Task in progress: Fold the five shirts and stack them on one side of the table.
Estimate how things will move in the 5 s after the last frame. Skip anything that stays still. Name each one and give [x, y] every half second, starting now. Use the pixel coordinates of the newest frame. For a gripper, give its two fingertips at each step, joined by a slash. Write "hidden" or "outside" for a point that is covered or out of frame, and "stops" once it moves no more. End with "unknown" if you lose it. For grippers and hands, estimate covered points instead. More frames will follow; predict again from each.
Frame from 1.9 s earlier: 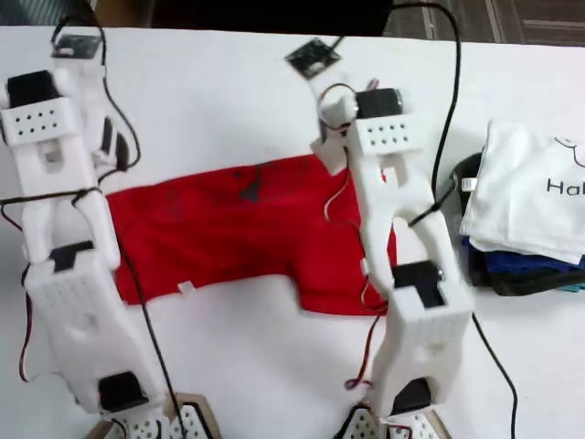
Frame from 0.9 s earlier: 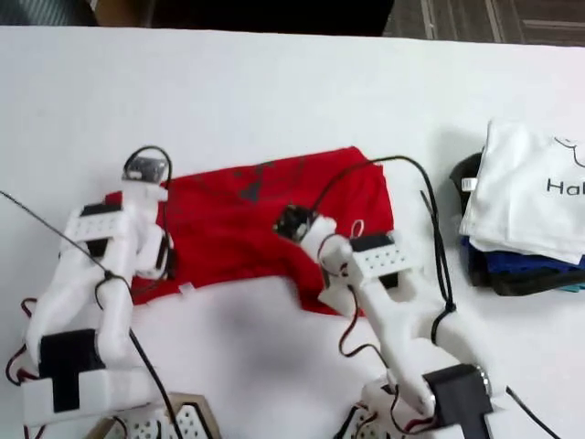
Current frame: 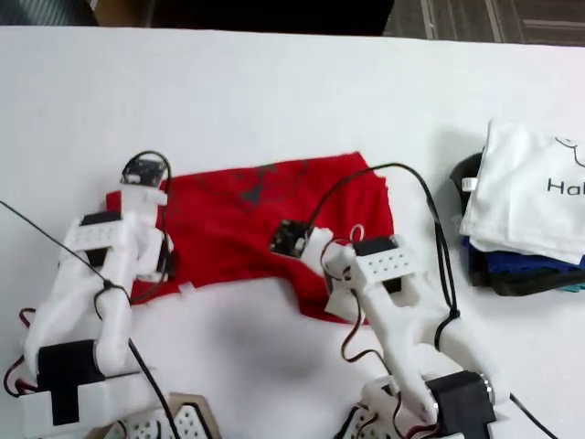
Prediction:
left gripper: [168, 280]/[144, 282] [168, 280]/[144, 282] [168, 280]/[144, 282] [169, 280]/[144, 282] [153, 290]/[128, 290] [143, 277]/[119, 279] [144, 279]/[121, 280] stops
right gripper: [337, 306]/[348, 291] [336, 289]/[347, 274] [337, 293]/[348, 278] [341, 279]/[353, 265] [345, 263]/[359, 248] [336, 253]/[352, 236] [338, 272]/[350, 254] [339, 292]/[349, 272] [341, 307]/[347, 288] [341, 305]/[346, 295] [341, 265]/[344, 258]

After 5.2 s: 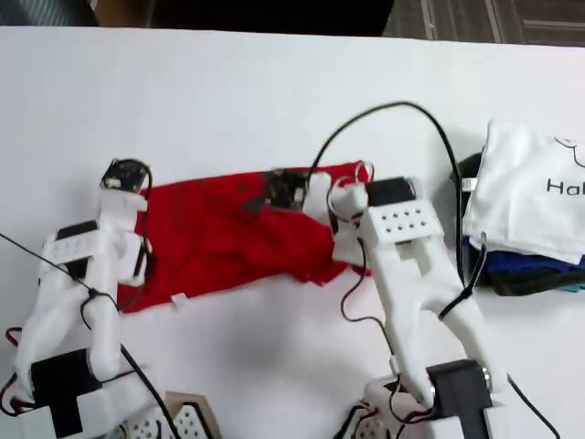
red shirt: [253, 230] [241, 223] stops
left gripper: [146, 283]/[123, 282] [146, 283]/[123, 282] [146, 283]/[123, 282] [146, 283]/[123, 282] [146, 283]/[123, 282] [146, 283]/[123, 282] [146, 283]/[123, 282] [146, 283]/[123, 282] [144, 277]/[121, 277] [142, 271]/[118, 273] [122, 241]/[97, 247]
right gripper: [340, 239]/[344, 231] [327, 183]/[331, 176] [324, 179]/[328, 172] [323, 183]/[329, 173] [321, 188]/[330, 175] [287, 190]/[299, 175] [321, 167]/[336, 154] [309, 190]/[324, 177] [307, 178]/[323, 164] [304, 166]/[322, 151] [312, 178]/[329, 165]

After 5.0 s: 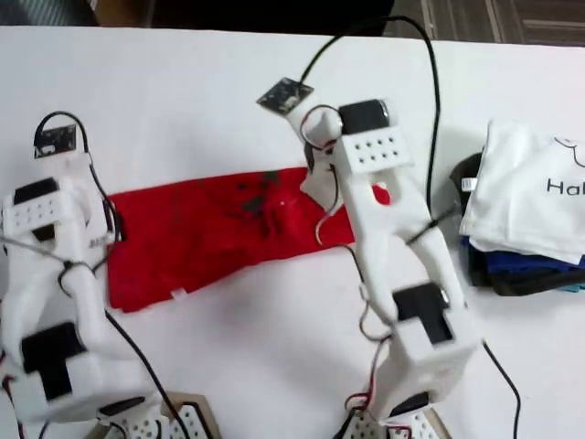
red shirt: [240, 225] [240, 225] [246, 226] [225, 230] [172, 239] [191, 230] [215, 222] [239, 220] [244, 221] stops
left gripper: [122, 241]/[97, 247] [123, 241]/[96, 246] [139, 246]/[124, 247] [116, 246]/[105, 246] [48, 238]/[40, 241] [109, 207]/[100, 208] [186, 181]/[176, 181] [264, 185]/[256, 182] [287, 195]/[279, 190] [296, 202]/[286, 196] [304, 211]/[287, 199]
right gripper: [312, 178]/[329, 165] [335, 251]/[352, 235] [344, 255]/[361, 239] [355, 253]/[373, 239] [366, 256]/[386, 243] [379, 284]/[399, 273] [389, 306]/[410, 298] stops

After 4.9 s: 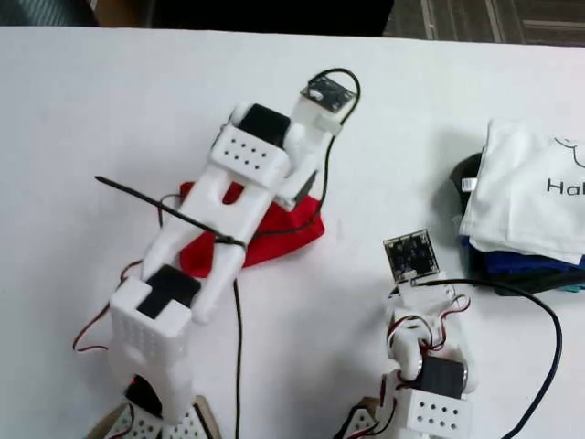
left gripper: [300, 205]/[288, 198] [272, 210]/[247, 195] [155, 176]/[128, 178] [79, 176]/[52, 186] [48, 186]/[21, 198] stops
right gripper: [389, 308]/[410, 301] [383, 303]/[405, 295] [365, 287]/[387, 277] [300, 219]/[320, 206] [247, 186]/[265, 173] [238, 185]/[255, 172] [240, 192]/[252, 182] [254, 216]/[263, 208] [258, 223]/[267, 215] [243, 203]/[256, 192] [236, 191]/[250, 179]

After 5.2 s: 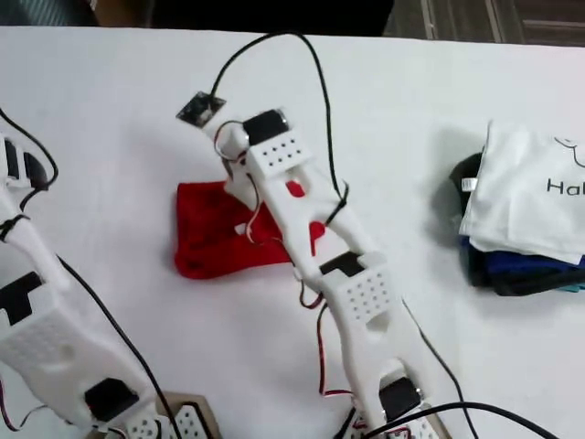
right gripper: [235, 188]/[250, 177] [233, 185]/[248, 173] [235, 187]/[250, 176] [245, 187]/[259, 175] [256, 187]/[269, 175] [240, 194]/[253, 182] [237, 194]/[248, 183] [239, 191]/[247, 184] [251, 204]/[258, 198] [277, 250]/[284, 243] [291, 261]/[299, 255]

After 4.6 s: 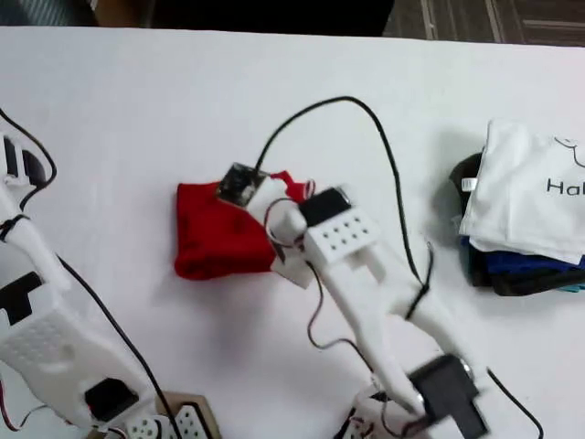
right gripper: [282, 260]/[290, 253] [294, 261]/[301, 255] [302, 264]/[309, 257] [299, 272]/[307, 264] [295, 284]/[306, 272] [281, 300]/[293, 282] [254, 307]/[264, 287] [248, 285]/[258, 268] [252, 234]/[266, 219] [262, 224]/[276, 209] [272, 257]/[285, 241]

